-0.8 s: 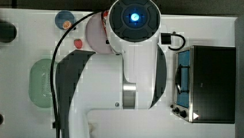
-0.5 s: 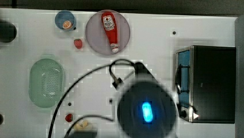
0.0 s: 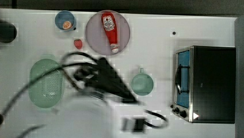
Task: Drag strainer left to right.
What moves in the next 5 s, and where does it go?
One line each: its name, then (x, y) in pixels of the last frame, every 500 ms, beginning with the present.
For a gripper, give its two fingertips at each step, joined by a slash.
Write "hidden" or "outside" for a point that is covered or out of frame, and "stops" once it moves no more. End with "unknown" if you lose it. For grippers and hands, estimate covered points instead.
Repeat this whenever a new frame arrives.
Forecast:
green oval strainer: (47, 83) (47, 83) (47, 83) (47, 83) (48, 83) (49, 83) (53, 82) (67, 81) (85, 79) (99, 80) (112, 81)
gripper: (112, 97)/(92, 72) (59, 96)/(44, 78) (44, 98)/(37, 79) (53, 89)/(52, 72) (59, 92)/(60, 76) (62, 93)/(62, 78) (66, 92)/(66, 77) (80, 90)/(81, 74) (97, 87)/(99, 72) (111, 87)/(112, 71) (123, 88)/(124, 73)

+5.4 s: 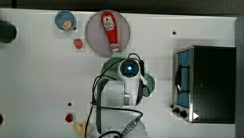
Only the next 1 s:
gripper: (129, 86)/(129, 71) (121, 81)/(115, 66) (121, 65)/(106, 50)

